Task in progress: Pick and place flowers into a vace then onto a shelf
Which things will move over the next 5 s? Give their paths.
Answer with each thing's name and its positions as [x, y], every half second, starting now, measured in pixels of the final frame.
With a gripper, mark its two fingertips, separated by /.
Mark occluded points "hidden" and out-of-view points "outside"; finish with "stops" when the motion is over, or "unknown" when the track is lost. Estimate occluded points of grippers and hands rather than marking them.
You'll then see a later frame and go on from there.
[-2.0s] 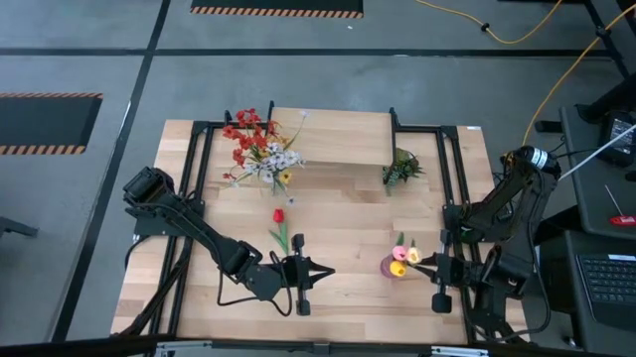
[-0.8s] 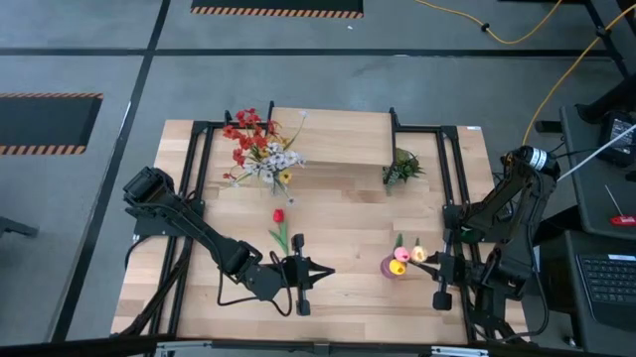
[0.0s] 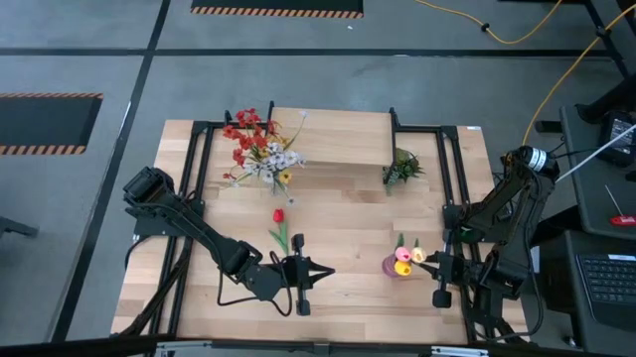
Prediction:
robot's left gripper: [335, 270]/[335, 271] [335, 270]/[335, 271] [335, 270]/[335, 271] [335, 270]/[335, 270] [335, 270]/[335, 270] [335, 270]/[335, 271] [335, 275]/[335, 276] [322, 276]/[322, 276] [297, 269]/[297, 269] [280, 260]/[281, 261] [280, 259]/[287, 262]
robot's right gripper: [411, 260]/[411, 260] [411, 261]/[411, 261] [409, 256]/[409, 256] [409, 258]/[409, 254] [408, 261]/[410, 250] [413, 262]/[415, 251] [423, 260]/[425, 253] [426, 276]/[426, 275] [422, 277]/[422, 277] stops

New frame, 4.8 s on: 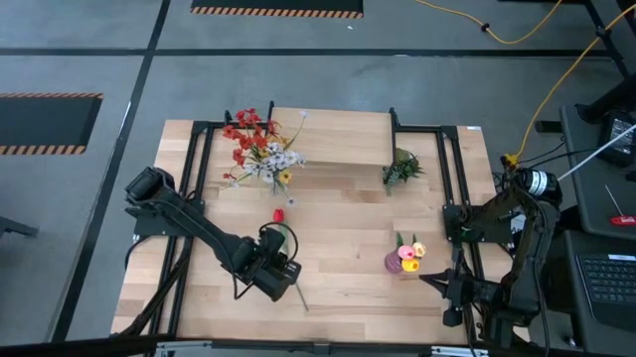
red tulip: [285, 248] [285, 248] [285, 248] [285, 248] [286, 248] [289, 249] [293, 256] [301, 261] [322, 271] [338, 281] [346, 288]
robot's left gripper: [281, 255]/[285, 257] [278, 260]/[288, 263] [280, 250]/[290, 253] [279, 249]/[290, 251] [279, 250]/[289, 252] [287, 253]/[288, 253] [291, 258]/[291, 259] [294, 264]/[294, 264] [309, 277]/[309, 277] [334, 279]/[334, 279] [341, 285]/[341, 285]
robot's right gripper: [421, 277]/[421, 276] [421, 278]/[421, 278] [421, 278]/[421, 277] [421, 278]/[421, 277] [421, 278]/[421, 277] [421, 278]/[421, 277] [421, 278]/[421, 277] [421, 277]/[421, 277] [421, 277]/[421, 276] [418, 290]/[418, 289] [409, 293]/[409, 292]

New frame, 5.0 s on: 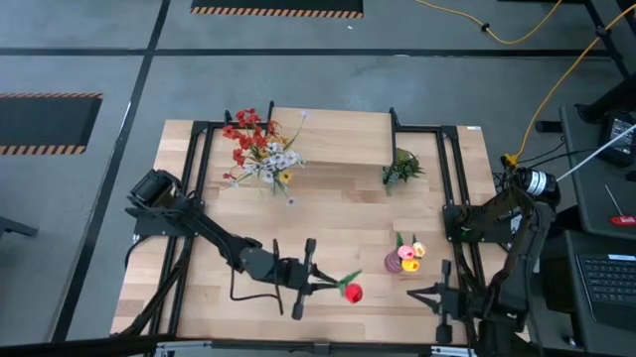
red tulip: [346, 288] [349, 312] [354, 329] [354, 331] [355, 330] [357, 328] [356, 329] [361, 326] [385, 325] [418, 310] [431, 293]
robot's left gripper: [341, 285]/[341, 285] [345, 302]/[345, 302] [352, 318]/[352, 318] [355, 320]/[355, 320] [356, 318]/[356, 318] [359, 312]/[358, 312] [356, 318]/[356, 319] [353, 312]/[350, 324] [346, 303]/[345, 308] [344, 293]/[344, 293] [325, 275]/[325, 275]
robot's right gripper: [409, 293]/[409, 292] [388, 314]/[388, 312] [369, 316]/[369, 308] [354, 317]/[354, 303] [353, 318]/[352, 304] [353, 320]/[351, 307] [352, 314]/[352, 313] [353, 314]/[353, 314] [372, 315]/[372, 315] [404, 307]/[404, 307] [415, 286]/[415, 286]

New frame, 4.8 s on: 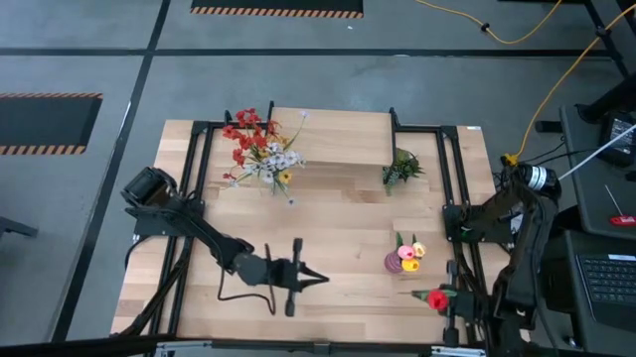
peach tulip: [414, 251] [414, 251] [414, 251] [414, 251] [414, 251] [412, 250] [410, 247] [409, 240] [408, 239] stops
red tulip: [431, 297] [432, 287] [432, 277] [430, 271] [423, 271] [414, 268] [409, 261] [407, 256] [405, 256] [406, 261] [406, 266]
pink tulip: [403, 251] [403, 251] [403, 251] [403, 251] [403, 250] [401, 248] [400, 242] [399, 236] stops
yellow tulip: [408, 265] [408, 265] [408, 265] [408, 265] [406, 265] [401, 263] [396, 256] [395, 250] [396, 247] stops
robot's right gripper: [413, 294]/[413, 294] [417, 277]/[417, 277] [419, 268]/[419, 268] [418, 263]/[418, 263] [415, 262]/[415, 262] [411, 261]/[411, 261] [406, 261]/[406, 261] [404, 256]/[404, 256] [403, 257]/[404, 256] [403, 262]/[407, 252] [411, 267]/[415, 254]

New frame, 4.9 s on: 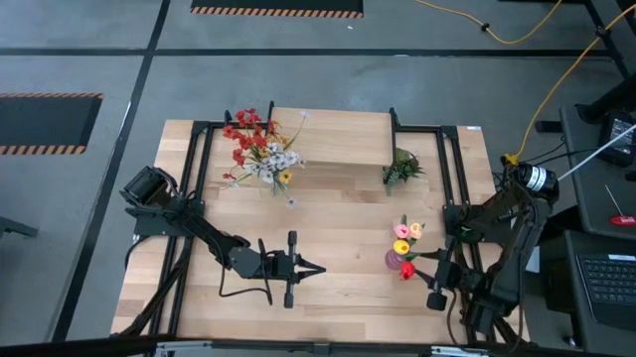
peach tulip: [412, 236] [412, 236] [412, 236] [412, 236] [412, 236] [412, 236] [412, 236] [413, 234] [413, 229] [408, 227] [396, 229]
pink tulip: [401, 234] [401, 234] [401, 234] [401, 234] [401, 234] [401, 234] [401, 234] [403, 230] [407, 220] [401, 217] [385, 220]
robot's right gripper: [410, 266]/[414, 254] [419, 269]/[421, 260] [417, 265]/[419, 255] [410, 264]/[417, 246] [406, 262]/[413, 245] [399, 260]/[407, 243] [396, 257]/[404, 241] [398, 252]/[402, 245] [399, 248]/[403, 240] [402, 246]/[405, 238] [399, 239]/[400, 230]

